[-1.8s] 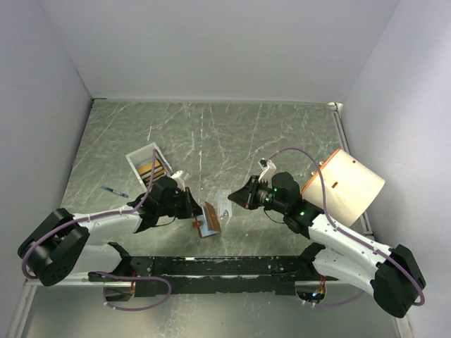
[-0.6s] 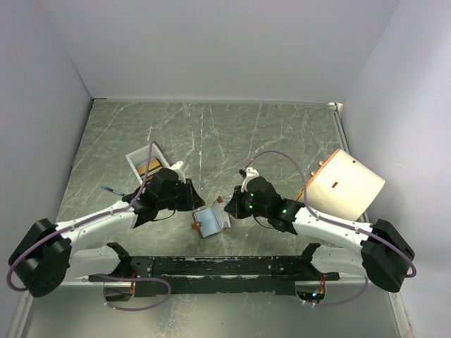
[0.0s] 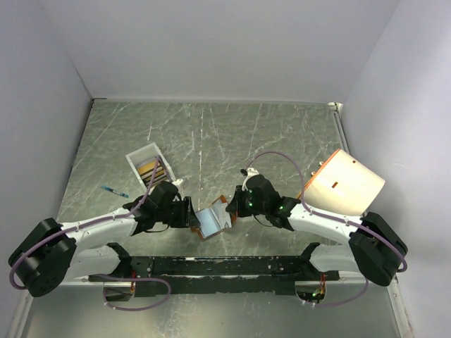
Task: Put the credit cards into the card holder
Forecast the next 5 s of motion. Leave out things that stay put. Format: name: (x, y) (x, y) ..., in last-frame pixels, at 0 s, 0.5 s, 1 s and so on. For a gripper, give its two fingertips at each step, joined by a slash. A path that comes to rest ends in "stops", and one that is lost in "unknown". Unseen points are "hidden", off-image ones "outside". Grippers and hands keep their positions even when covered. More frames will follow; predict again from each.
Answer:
brown card holder with clear sleeves: (214, 218) (215, 219) (215, 218) (215, 217) (215, 217) (218, 216) (220, 215) stops
robot's left gripper: (191, 224)/(200, 224) (195, 228)/(197, 228) (194, 225)/(194, 225) (194, 215)/(194, 215) (197, 209)/(197, 209) (199, 208)/(199, 208) (199, 208)/(199, 208) (199, 208)/(199, 208) (200, 208)/(200, 208) (200, 209)/(200, 209) (197, 214)/(197, 214)

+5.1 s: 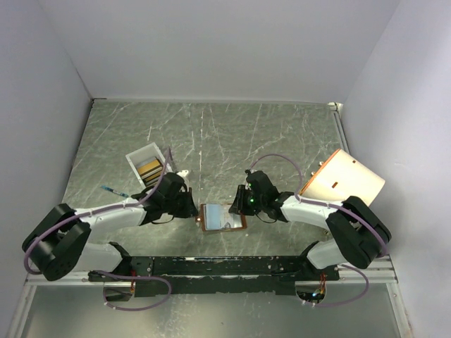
silver credit card: (230, 217) (231, 217) (230, 218) (226, 218) (222, 218) (217, 219) (213, 219) stops
robot's left gripper: (198, 213)/(198, 213) (199, 211)/(202, 211) (200, 218)/(202, 218) (202, 219)/(202, 219) (202, 218)/(202, 218) (202, 216)/(202, 216) (201, 214)/(201, 214) (197, 214)/(206, 214) (201, 209)/(209, 209) stops
robot's right gripper: (230, 211)/(234, 211) (228, 211)/(234, 212) (225, 212)/(230, 212) (220, 213)/(225, 214) (219, 215)/(224, 215) (217, 217)/(220, 217) stops

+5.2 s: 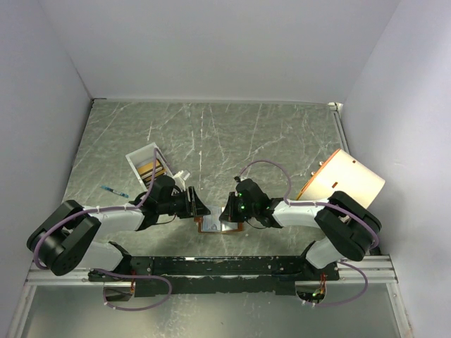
robot's left gripper: (203, 213)/(210, 212) (204, 214)/(211, 212) (207, 212)/(213, 211) (214, 211)/(219, 210) (223, 210)/(229, 210) (222, 206)/(229, 206) (192, 173)/(202, 174) (158, 160)/(169, 164) (154, 161)/(162, 171) (150, 167)/(156, 178) (147, 169)/(152, 180)
robot's right gripper: (220, 218)/(221, 218) (220, 218)/(221, 218) (219, 218)/(222, 218) (225, 213)/(229, 213) (239, 199)/(244, 199) (239, 201)/(244, 201) (222, 212)/(228, 211) (222, 216)/(229, 214) (223, 218)/(230, 217) (222, 215)/(228, 214) (223, 214)/(230, 213)

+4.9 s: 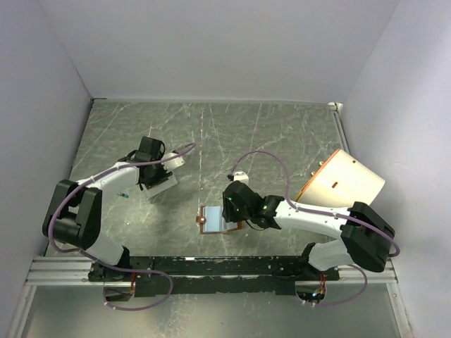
robot's left gripper: (146, 169)/(152, 179) (149, 169)/(154, 178) (152, 168)/(156, 177) (151, 168)/(155, 176) (153, 170)/(156, 177) (148, 161)/(157, 180) (150, 164)/(156, 178) (151, 170)/(152, 173) (150, 165)/(150, 166) (149, 166)/(153, 176) (150, 162)/(154, 173)

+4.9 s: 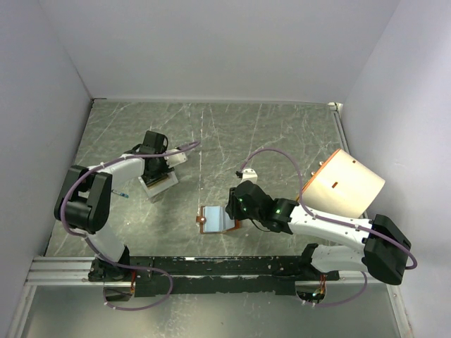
robot's left gripper: (149, 162)/(154, 173) (151, 165)/(154, 170) (154, 168)/(155, 170) (152, 165)/(155, 173) (150, 162)/(154, 172) (152, 163)/(154, 167) (154, 165)/(156, 170) (157, 165)/(159, 171) (158, 167)/(158, 169) (154, 160)/(154, 160) (150, 149)/(150, 149)

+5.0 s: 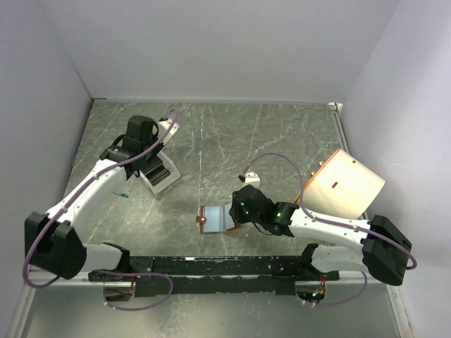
gold credit card: hidden (165, 146) (187, 172) (201, 195) (209, 210) (216, 217) (218, 219) (220, 219) (221, 218) stops
robot's left gripper: (150, 149)/(150, 149) (164, 145)/(164, 145) (192, 171)/(192, 171) (196, 192)/(196, 192) (206, 206)/(206, 206) (212, 212)/(212, 212) (214, 215)/(214, 215) (215, 215)/(215, 215) (216, 215)/(216, 215) (216, 214)/(216, 214) (218, 215)/(222, 213)
robot's right gripper: (230, 212)/(235, 211) (234, 215)/(239, 214) (236, 217)/(241, 217) stops

